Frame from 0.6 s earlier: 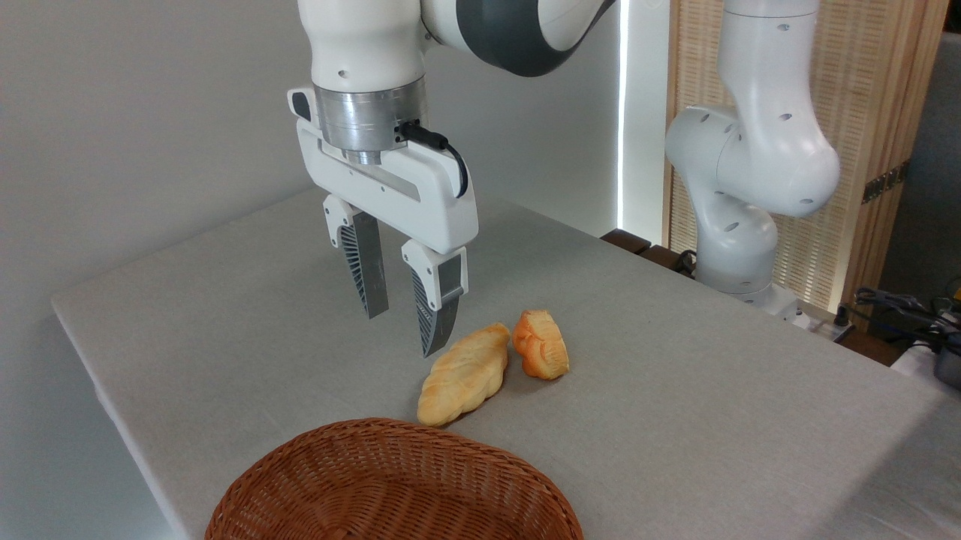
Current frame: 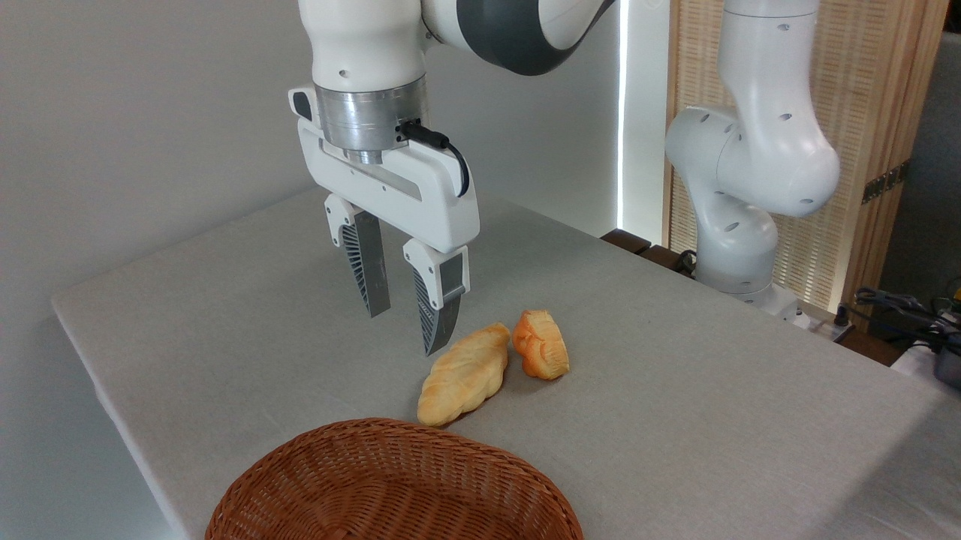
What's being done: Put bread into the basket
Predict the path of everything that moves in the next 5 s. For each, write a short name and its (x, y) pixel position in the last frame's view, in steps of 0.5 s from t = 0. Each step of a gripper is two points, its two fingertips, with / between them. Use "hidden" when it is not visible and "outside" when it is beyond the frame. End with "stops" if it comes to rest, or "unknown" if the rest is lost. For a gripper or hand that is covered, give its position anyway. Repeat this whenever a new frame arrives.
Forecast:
robot gripper: (378, 314)/(432, 353) (379, 314)/(433, 352) (380, 314)/(434, 352) (381, 314)/(435, 351) (382, 315)/(435, 353) (416, 318)/(461, 358) (473, 322)/(503, 365) (529, 327)/(545, 372) (549, 332)/(558, 373) (546, 338)/(552, 370) (534, 334)/(540, 363)

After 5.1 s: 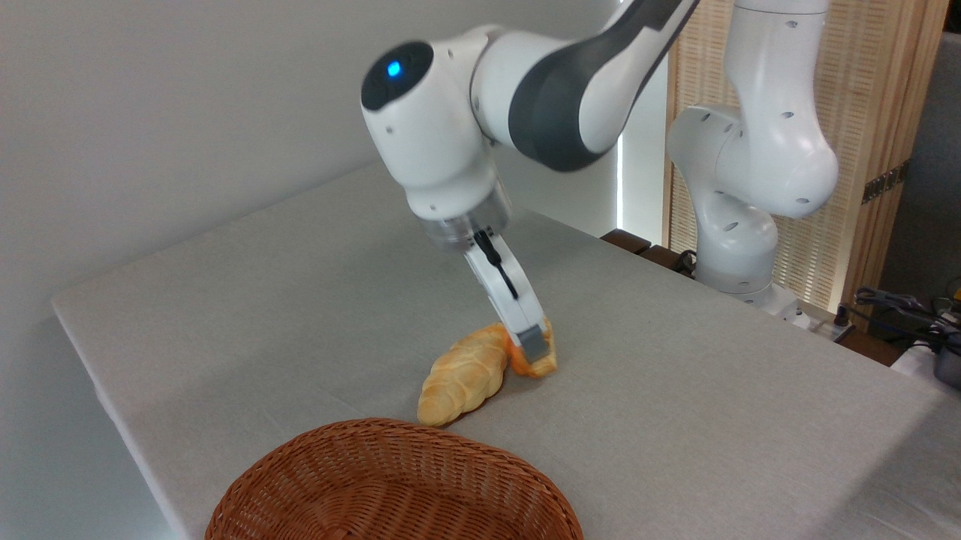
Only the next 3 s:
round orange bread roll: (530, 343) (445, 378) (359, 412) (338, 417) (375, 464) (394, 477) (396, 477)
robot gripper: (532, 333)/(538, 361) (437, 364)/(459, 395) (342, 394)/(381, 428) (317, 401)/(362, 436) (312, 397)/(365, 440) (312, 390)/(368, 435) (350, 343)/(405, 381)

